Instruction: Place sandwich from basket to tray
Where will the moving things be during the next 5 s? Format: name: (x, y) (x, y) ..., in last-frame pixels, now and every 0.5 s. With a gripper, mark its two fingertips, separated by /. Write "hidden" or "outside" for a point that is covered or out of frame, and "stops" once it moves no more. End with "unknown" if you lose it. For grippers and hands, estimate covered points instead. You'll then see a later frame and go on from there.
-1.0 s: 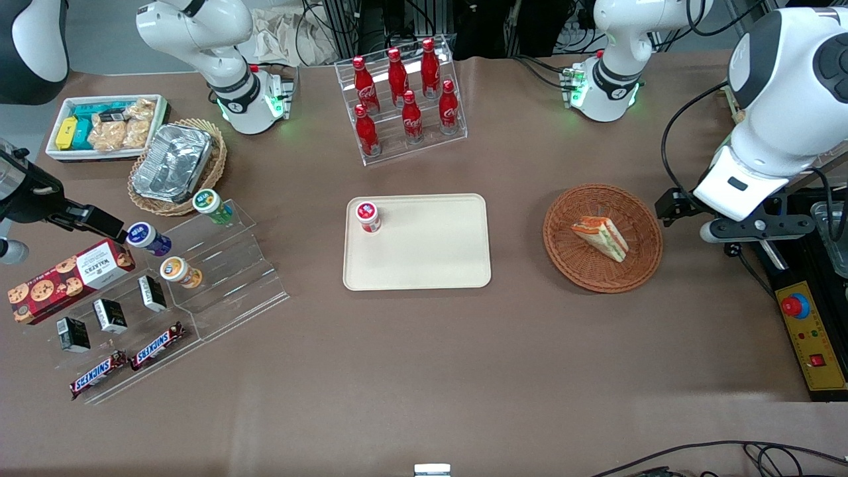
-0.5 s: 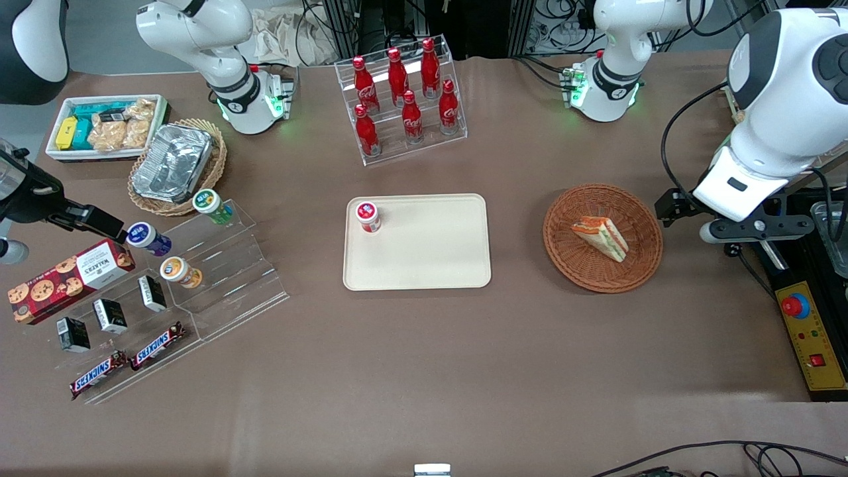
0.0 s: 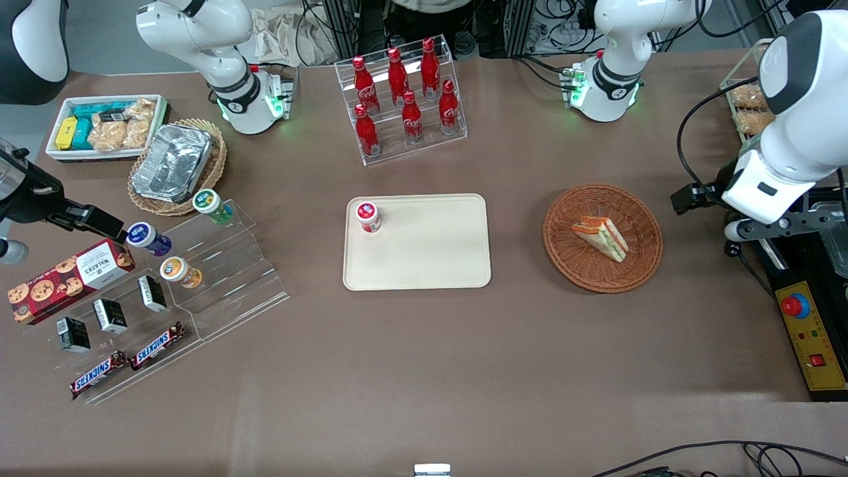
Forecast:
wrapped triangular sandwich: (602, 237) (602, 237) (602, 237) (602, 237) (605, 237) (617, 235) (629, 234) (645, 220) (625, 215) (575, 212) (528, 224)
gripper: (678, 211)/(727, 203) (665, 208)/(712, 200) (622, 214)/(659, 200) (598, 231)/(626, 212) (588, 242)/(612, 222) (593, 239)/(605, 229) (618, 232)/(625, 225) (642, 215)/(648, 211) (624, 208)/(631, 204) (562, 197)/(569, 195) (502, 206)/(509, 205)

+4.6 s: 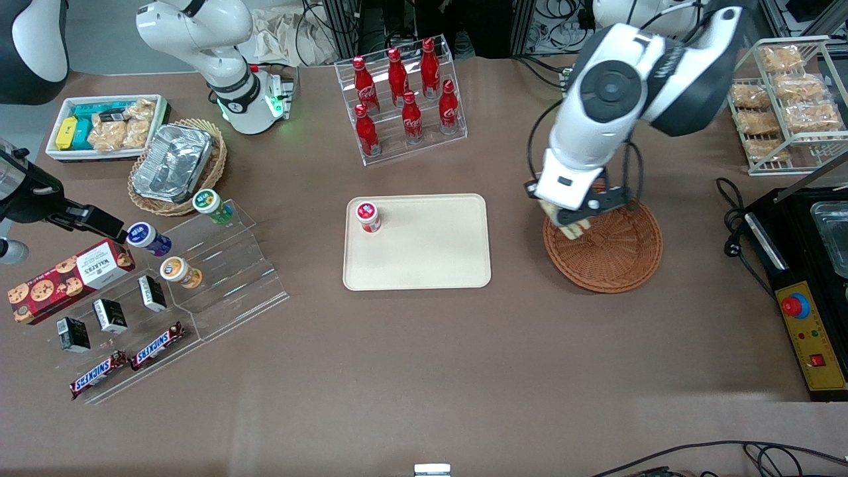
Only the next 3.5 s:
wrapped triangular sandwich: (563, 211) (519, 227) (475, 243) (466, 249) stops
gripper: (549, 197)/(556, 195) (489, 212)/(496, 211) (458, 227)/(464, 227) (458, 235)/(464, 235) (457, 241)/(482, 241) (531, 249)/(573, 244) (621, 246)/(670, 242) (657, 236)/(710, 231)

